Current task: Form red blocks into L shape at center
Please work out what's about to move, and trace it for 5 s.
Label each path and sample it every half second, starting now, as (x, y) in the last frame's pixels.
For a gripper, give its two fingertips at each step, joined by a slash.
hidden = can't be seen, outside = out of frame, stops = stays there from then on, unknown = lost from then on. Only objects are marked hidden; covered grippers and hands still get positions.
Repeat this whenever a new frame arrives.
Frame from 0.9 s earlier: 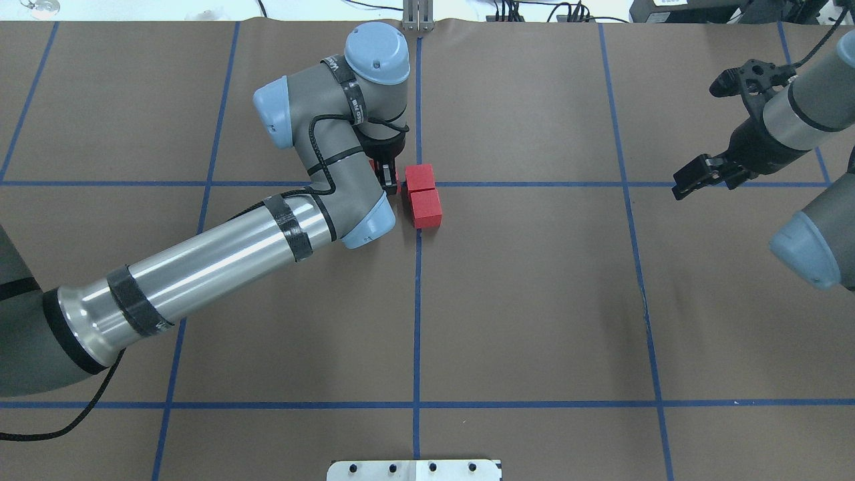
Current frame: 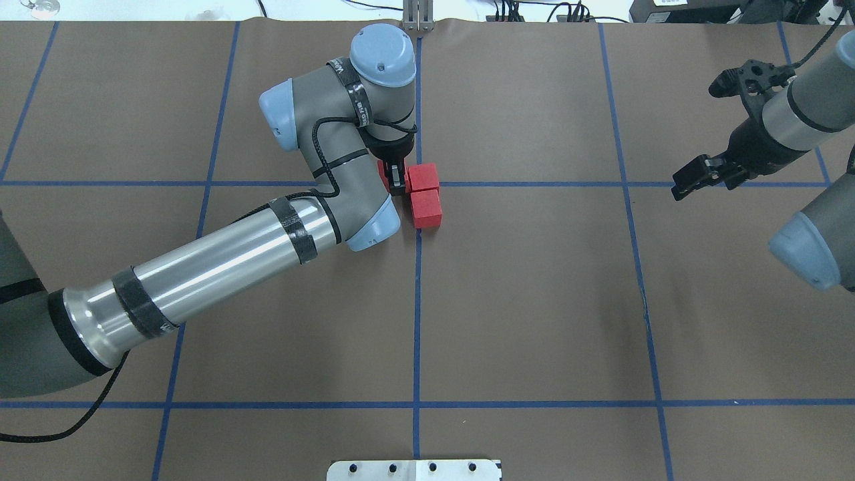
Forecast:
robot's left gripper: (395, 191)/(392, 167) (397, 196)/(394, 172) (397, 198)/(395, 174) (397, 199)/(394, 175) (398, 198)/(394, 174) (400, 198)/(396, 173) (402, 204)/(396, 163) (400, 201)/(393, 160) (390, 207)/(384, 167) (367, 198)/(369, 156) (301, 166)/(328, 127)

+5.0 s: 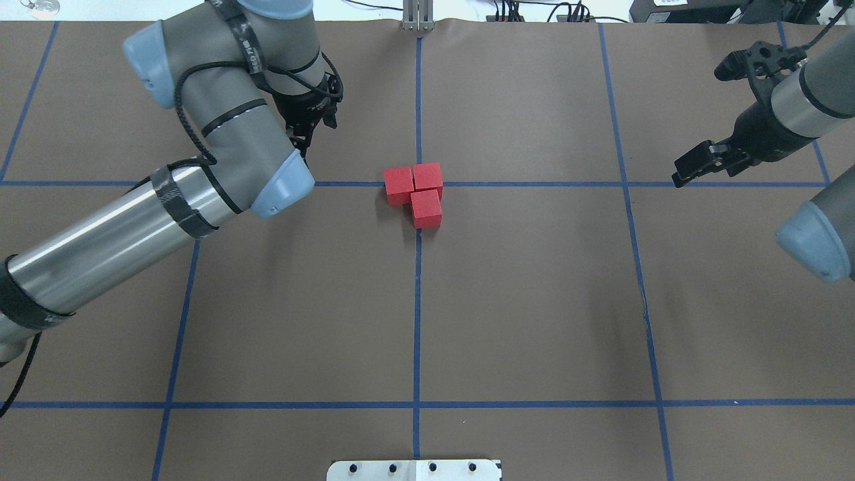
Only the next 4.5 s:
robot's left gripper: (303, 167)/(329, 127) (195, 133)/(246, 111) (18, 109)/(82, 115) outside outside outside outside stops
robot's right gripper: (678, 181)/(727, 171) (713, 161)/(765, 154) (737, 152)/(790, 147) (808, 145)/outside outside outside outside outside outside outside

